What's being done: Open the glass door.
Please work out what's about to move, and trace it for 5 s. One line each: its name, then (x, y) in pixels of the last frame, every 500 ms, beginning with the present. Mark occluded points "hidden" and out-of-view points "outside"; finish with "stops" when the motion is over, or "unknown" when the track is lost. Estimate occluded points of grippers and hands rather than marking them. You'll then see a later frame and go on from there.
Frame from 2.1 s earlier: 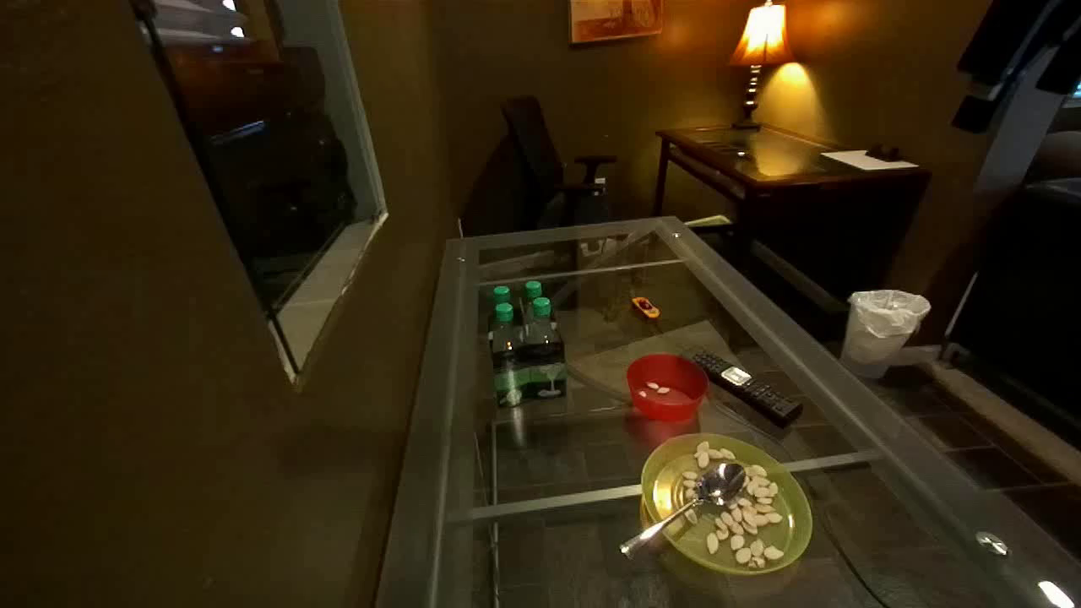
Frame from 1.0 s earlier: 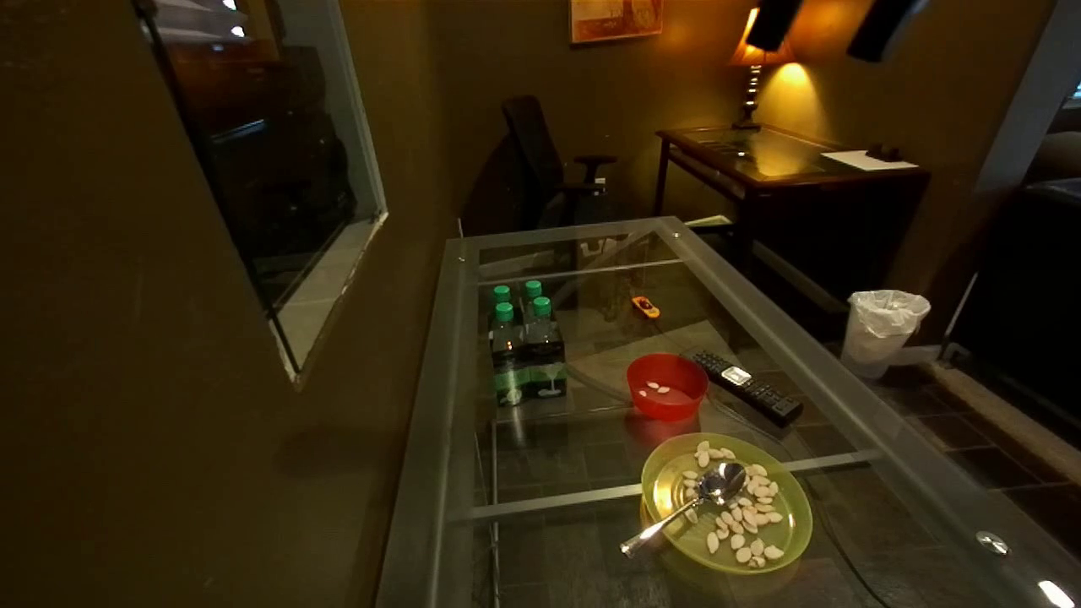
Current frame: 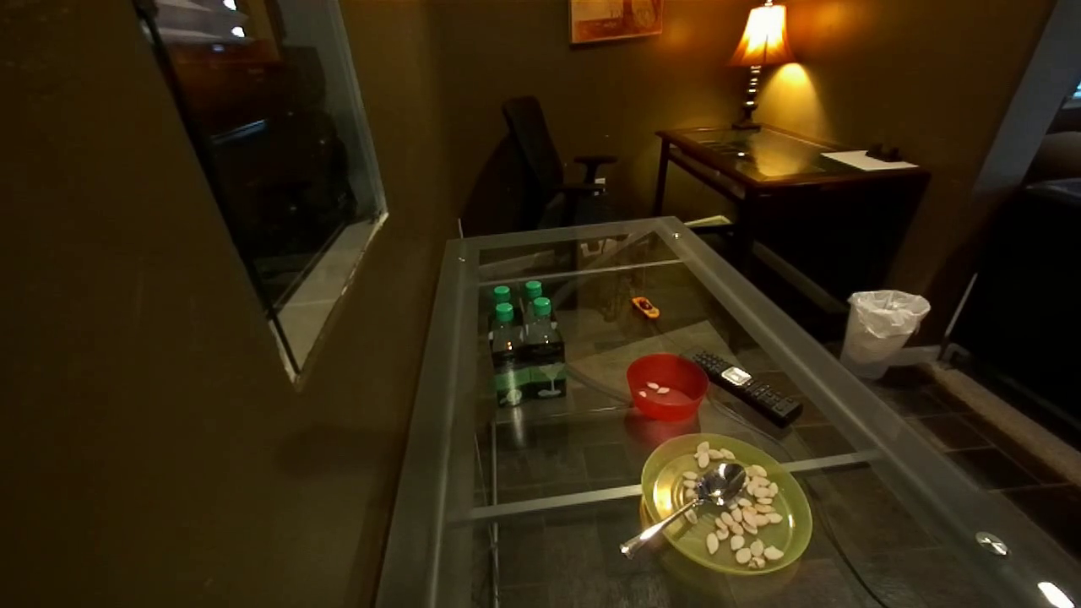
transparent glass door: (279, 139) (279, 139) (279, 139) (279, 139) (279, 139) (279, 139) (279, 139) (279, 139) (299, 139) (327, 137) (339, 136)

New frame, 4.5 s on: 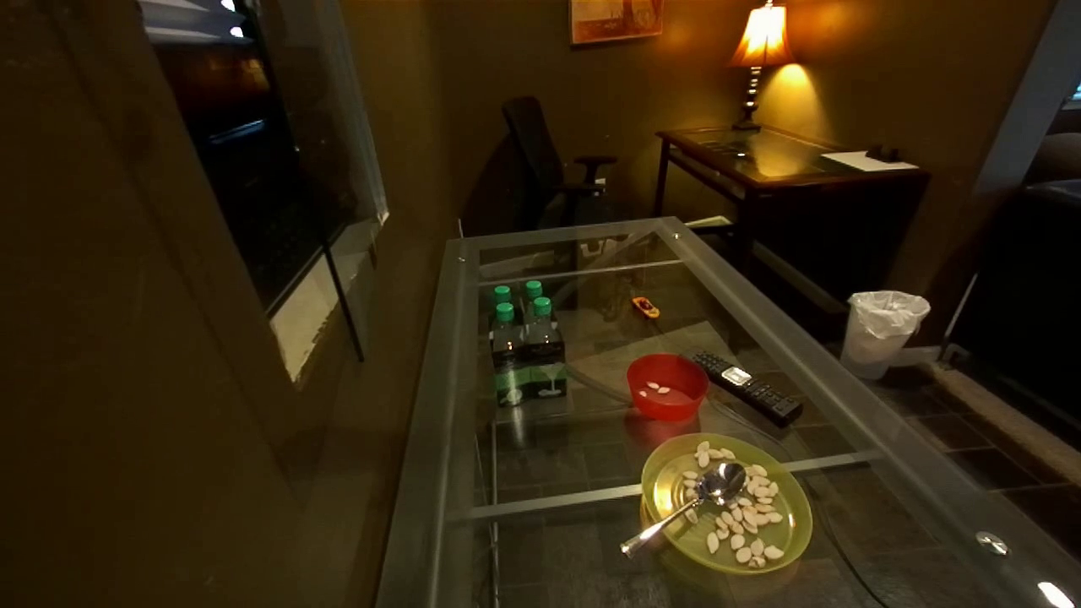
transparent glass door: (329, 137) (340, 136) (350, 136) (357, 135) (355, 135) (355, 135) (362, 135) (392, 132) (433, 128) (462, 121) (462, 121)

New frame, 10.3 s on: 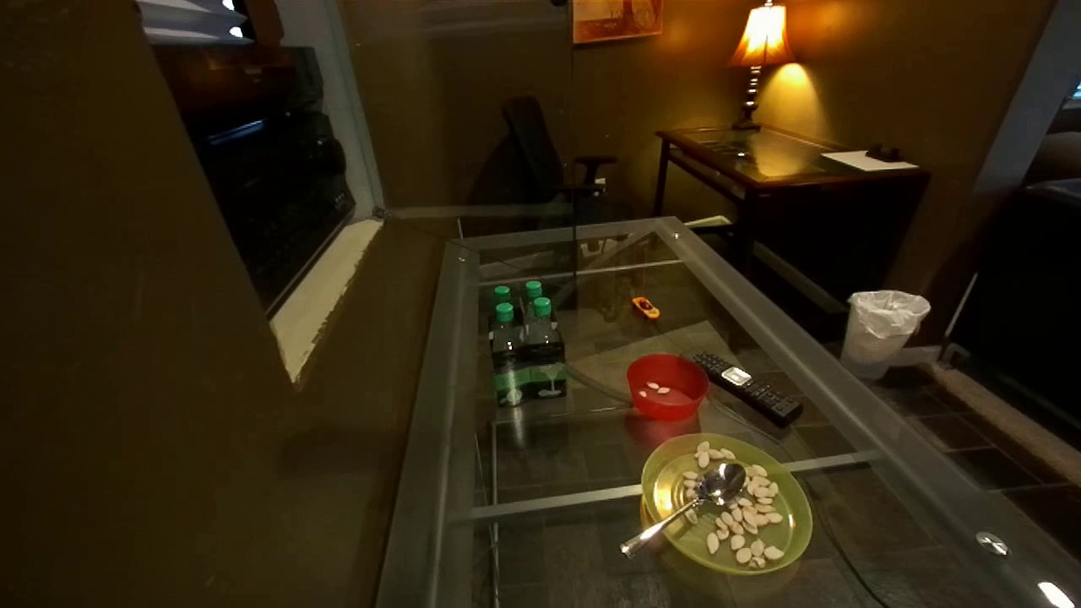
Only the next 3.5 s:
transparent glass door: (470, 118) (485, 113) (497, 106) stops

